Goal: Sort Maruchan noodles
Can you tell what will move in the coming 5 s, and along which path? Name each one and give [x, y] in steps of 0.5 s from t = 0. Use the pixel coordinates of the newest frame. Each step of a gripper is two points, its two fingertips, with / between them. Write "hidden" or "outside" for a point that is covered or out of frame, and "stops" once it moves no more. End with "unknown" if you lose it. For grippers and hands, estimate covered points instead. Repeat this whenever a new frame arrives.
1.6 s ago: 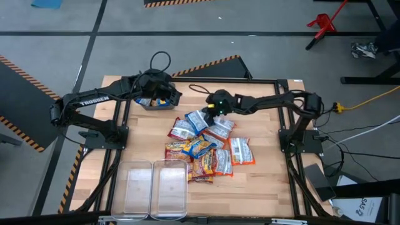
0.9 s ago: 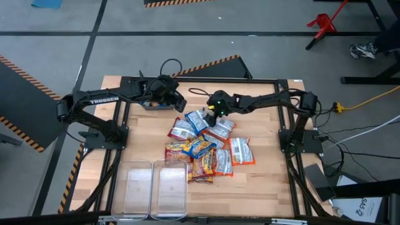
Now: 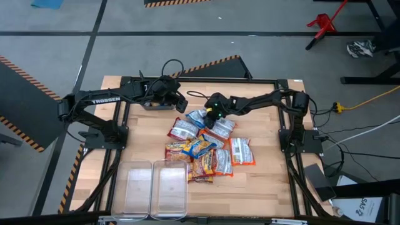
blue snack bag: [198, 119] [202, 102] [207, 88] [210, 81] [208, 82] [207, 84] [207, 84] [207, 84] [206, 83] [202, 89] [200, 88]
robot's left gripper: [183, 99]/[188, 102] [183, 92]/[188, 95] [191, 87]/[195, 89] [195, 85]/[196, 86] [199, 88]/[200, 90] [199, 87]/[200, 90] [197, 83]/[199, 85] [198, 87]/[200, 90] [196, 83]/[199, 86] stops
robot's right gripper: [203, 118]/[204, 117] [203, 105]/[203, 105] [214, 83]/[214, 82] [215, 78]/[215, 78] [212, 81]/[212, 81] [212, 81]/[212, 81] [212, 82]/[212, 82] [212, 82]/[212, 82] [212, 80]/[212, 80] [206, 87]/[207, 87] [206, 88]/[206, 87]

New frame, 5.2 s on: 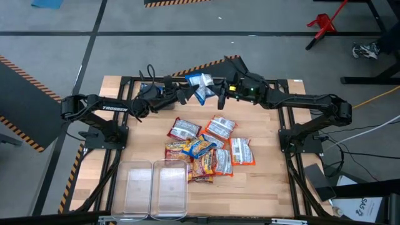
blue snack bag: [200, 88] [199, 88] [198, 88] [198, 89] [197, 88] [197, 87] [196, 86] [195, 88] [195, 91] [184, 90] [172, 90]
robot's left gripper: [196, 83]/[199, 85] [196, 82]/[198, 84] [196, 83]/[197, 84] [196, 83]/[197, 84] [196, 82]/[196, 83] [195, 80]/[195, 81] [194, 80]/[195, 80] [195, 81]/[195, 82] [195, 85]/[196, 86] [191, 88]/[192, 89] [174, 84]/[176, 84]
robot's right gripper: [206, 84]/[206, 84] [204, 85]/[204, 85] [204, 86]/[204, 86] [203, 89]/[205, 84] [203, 92]/[206, 84] [205, 93]/[208, 85] [209, 93]/[212, 85] [210, 94]/[213, 86] [214, 96]/[217, 89] [218, 97]/[221, 90] [218, 98]/[221, 90]

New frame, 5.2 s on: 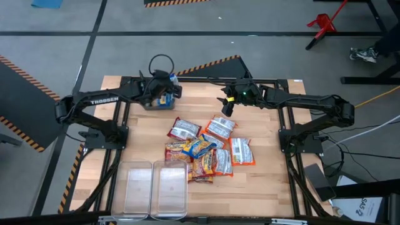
blue snack bag: [168, 89] [161, 94] [160, 95] [160, 95] stops
robot's left gripper: [171, 82]/[173, 83] [159, 83]/[161, 83] [157, 80]/[158, 80] [161, 74]/[162, 76] [162, 78]/[163, 80] [165, 83]/[165, 84] [168, 86]/[168, 91] [170, 88]/[172, 96] [170, 96]/[176, 102] [171, 98]/[178, 103] [172, 103]/[179, 107]
robot's right gripper: [218, 98]/[221, 90] [218, 98]/[221, 90] [218, 98]/[221, 90] [219, 100]/[222, 93] [218, 100]/[222, 93] [218, 100]/[222, 93] [217, 104]/[220, 97] stops

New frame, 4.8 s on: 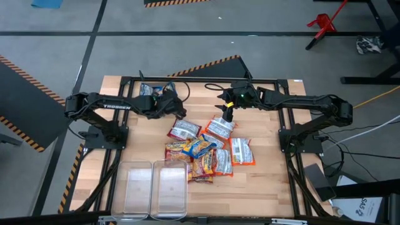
robot's left gripper: [172, 100]/[179, 104] [173, 106]/[180, 109] [173, 106]/[179, 110] [177, 99]/[182, 105] [188, 102]/[191, 109] [189, 112]/[192, 118] [176, 106]/[181, 110] [167, 108]/[173, 111] [159, 107]/[165, 109] [149, 102]/[156, 104] [149, 100]/[156, 102]

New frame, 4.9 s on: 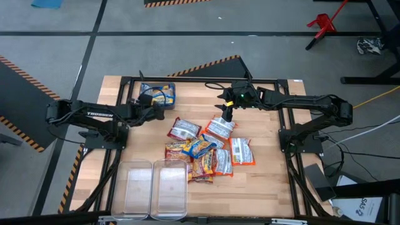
blue snack bag: [198, 148] [198, 148] [198, 148] [198, 148] [198, 148] [198, 148] [198, 148] [197, 148] [194, 148] [191, 141] [192, 139]
robot's left gripper: [148, 100]/[155, 102] [152, 95]/[160, 97] [164, 95]/[169, 98] [167, 95]/[171, 99] [167, 95]/[171, 99] [169, 98]/[173, 103] [175, 116]/[178, 122] stops
robot's right gripper: [215, 106]/[218, 98] [214, 106]/[217, 98] [209, 104]/[211, 96] [195, 104]/[198, 97] [191, 102]/[194, 96] [186, 104]/[189, 97] [200, 130]/[199, 123] [203, 152]/[199, 144] [198, 153]/[195, 145] [196, 145]/[195, 139] [196, 141]/[196, 141]

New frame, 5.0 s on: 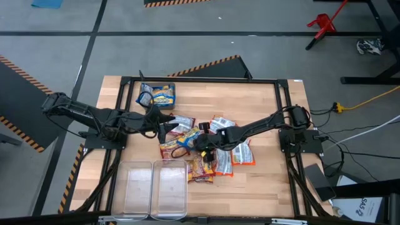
blue snack bag: [192, 139] [191, 140] [191, 141] [191, 138] [192, 136] [188, 128] [190, 120] [190, 125] stops
robot's left gripper: [176, 118]/[179, 124] [171, 112]/[176, 115] [171, 116]/[176, 120] [171, 116]/[176, 120] [172, 116]/[177, 120] [175, 113]/[179, 120] [180, 119]/[182, 129] [179, 119]/[179, 129] [183, 122]/[182, 133] [193, 124]/[192, 134] [193, 124]/[193, 132]
robot's right gripper: [196, 141]/[196, 141] [194, 137]/[194, 137] [193, 151]/[191, 143] [192, 146]/[191, 133] [192, 138]/[192, 137] [190, 130]/[190, 130] [196, 118]/[196, 118] [194, 124]/[194, 123] [194, 125]/[194, 125] stops

